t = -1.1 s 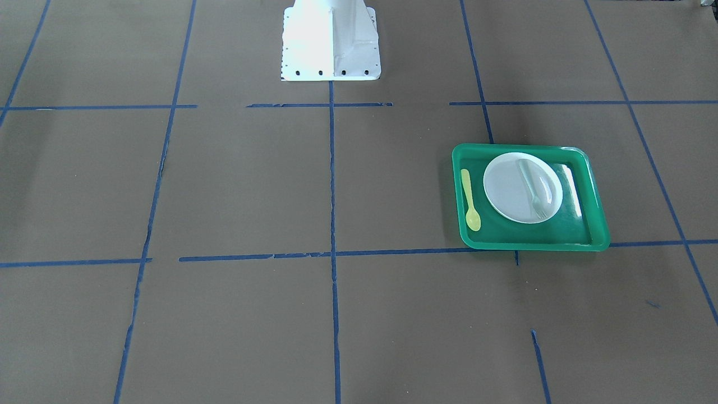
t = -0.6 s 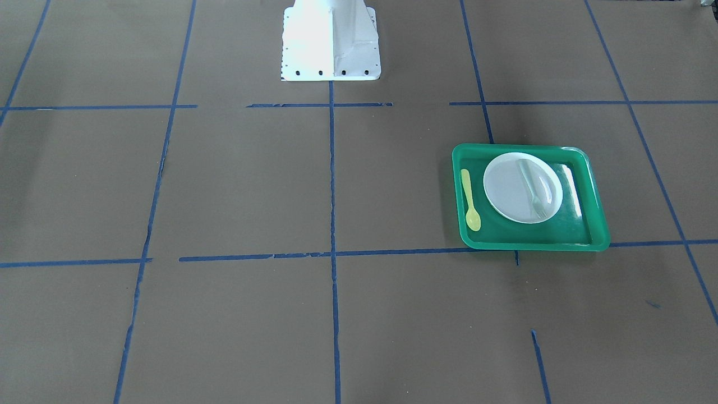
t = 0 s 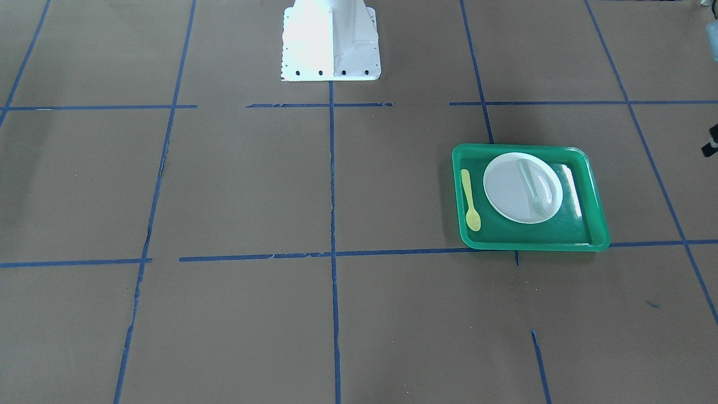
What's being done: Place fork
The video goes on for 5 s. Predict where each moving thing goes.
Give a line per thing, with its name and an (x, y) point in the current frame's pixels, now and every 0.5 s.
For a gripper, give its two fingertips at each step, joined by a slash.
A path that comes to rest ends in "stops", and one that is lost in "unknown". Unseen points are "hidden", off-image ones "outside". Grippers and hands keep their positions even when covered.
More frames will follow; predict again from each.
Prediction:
pale translucent plastic fork: (532, 187) (532, 187) (532, 187) (532, 187) (532, 187) (532, 187) (532, 187) (531, 188) (530, 188) (534, 187) (556, 189)
robot's left gripper: outside/(704, 155) (653, 171)/(613, 168) (595, 181)/(555, 180) (557, 183)/(519, 184) (555, 190)/(518, 191) (550, 191)/(517, 192) (545, 193)/(516, 194) (540, 195)/(517, 195) (529, 195)/(524, 195) (529, 187)/(523, 187) (548, 185)/(542, 185)

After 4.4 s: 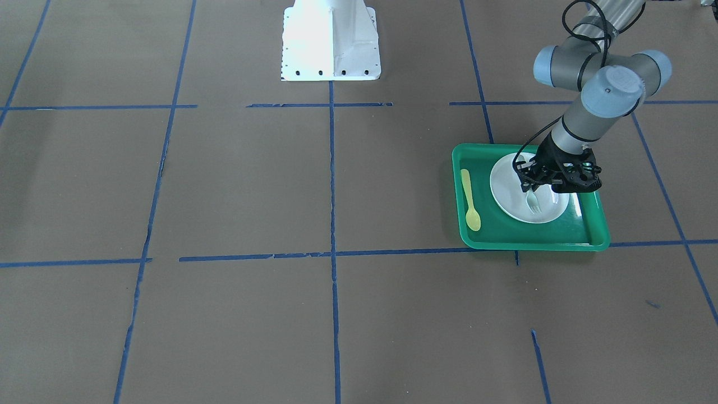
pale translucent plastic fork: (528, 186) (550, 188) (572, 190) (582, 193) (577, 197) stops
robot's left gripper: (528, 191)/(523, 191) (538, 184)/(532, 184) (577, 190)/(571, 190) (584, 196)/(578, 195) (583, 197)/(577, 197) (599, 195)/(563, 191) (637, 195)/(595, 187) outside/(681, 182) outside outside outside

